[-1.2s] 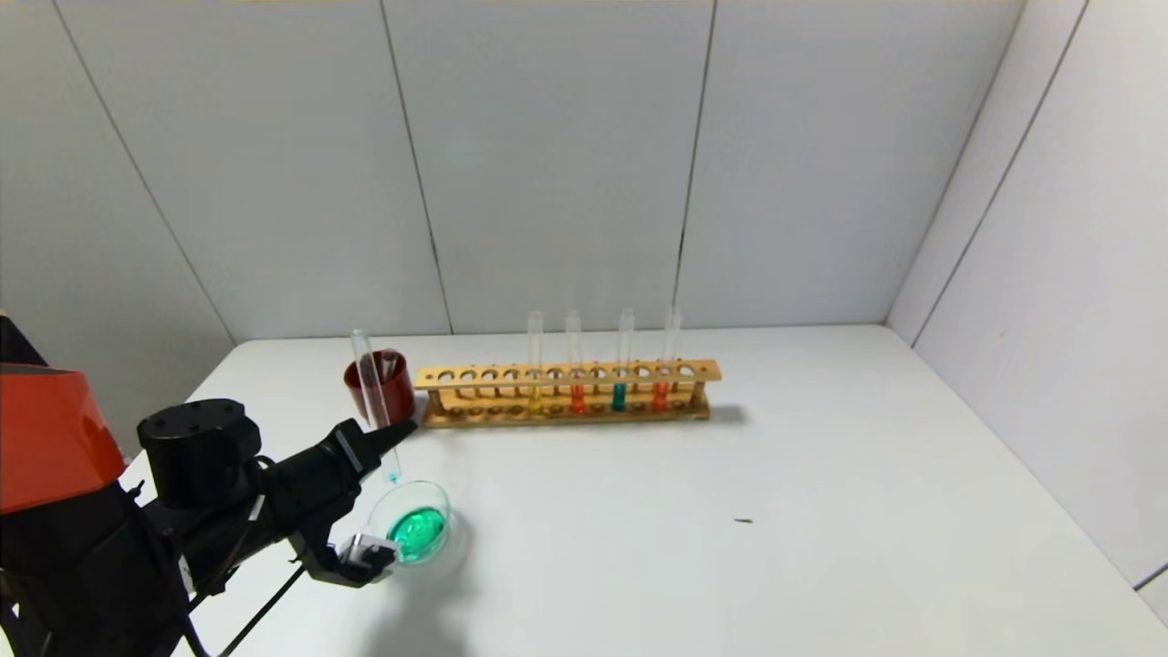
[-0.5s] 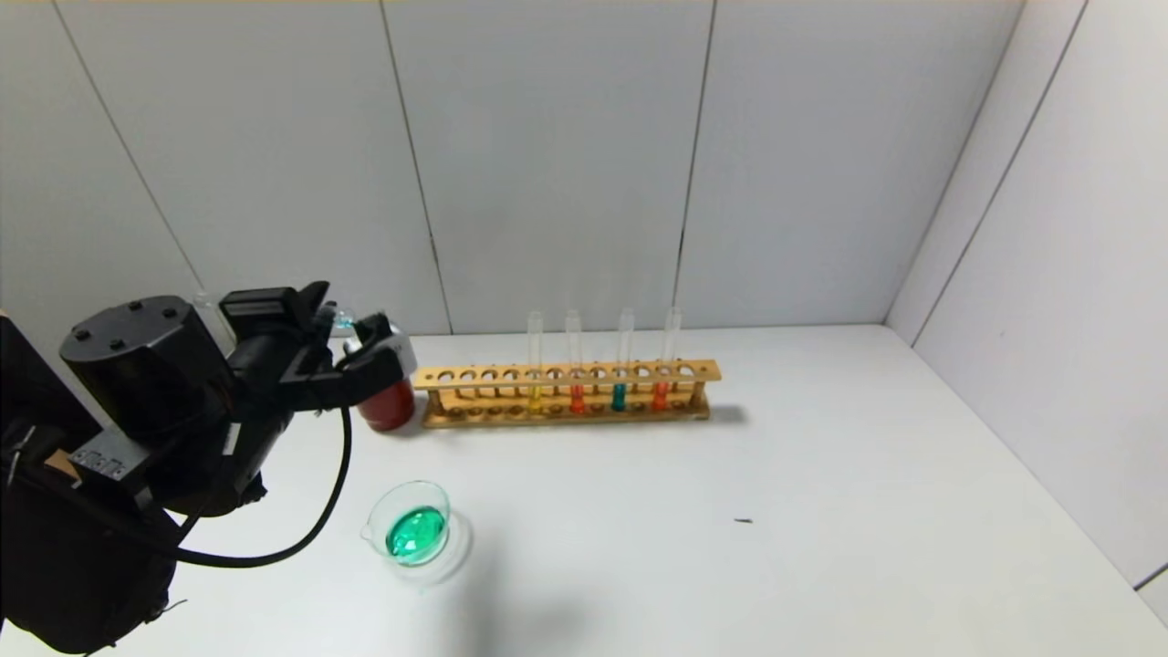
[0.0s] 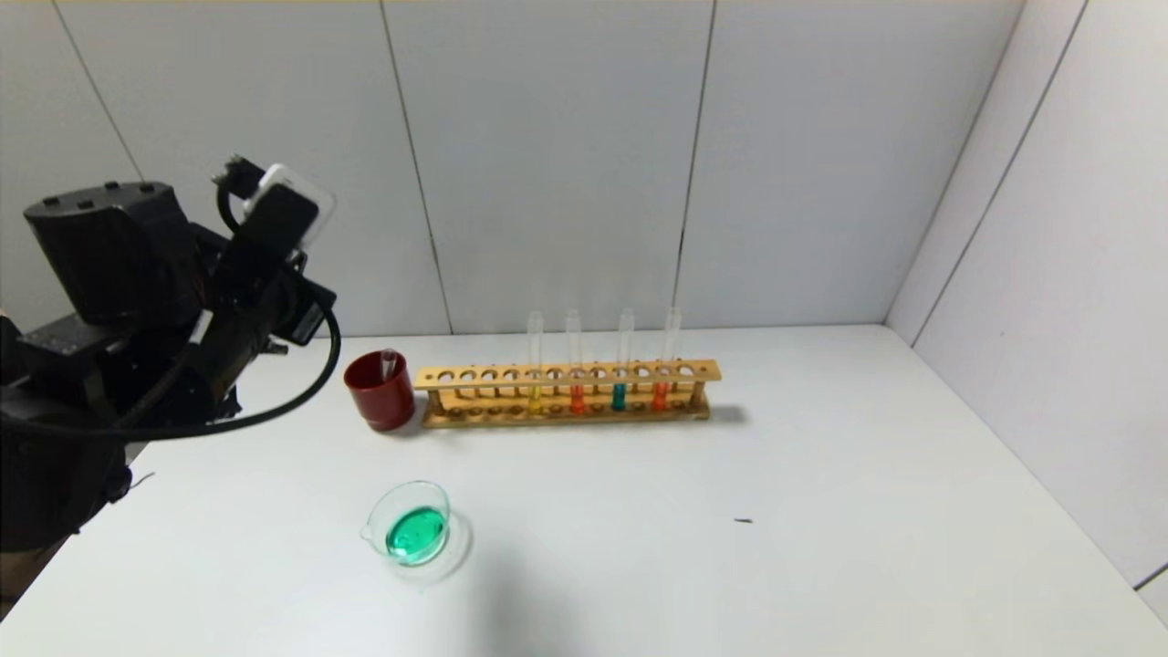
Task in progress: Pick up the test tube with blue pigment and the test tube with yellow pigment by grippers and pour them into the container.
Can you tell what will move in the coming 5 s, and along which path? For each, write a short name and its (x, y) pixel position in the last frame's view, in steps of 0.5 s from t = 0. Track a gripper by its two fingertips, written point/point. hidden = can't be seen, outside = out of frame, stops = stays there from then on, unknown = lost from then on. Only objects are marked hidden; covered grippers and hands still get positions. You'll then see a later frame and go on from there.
clear test tube with blue residue: hidden (305, 268) (343, 312) (361, 333) (378, 354) (394, 374) stops
robot's left gripper: (284, 251)/(302, 260) (306, 230)/(321, 232) (339, 276)/(353, 276) (363, 303)/(375, 304) (364, 312)/(389, 313) (337, 295)/(406, 300) (272, 228)/(363, 241) outside/(121, 246) outside outside outside

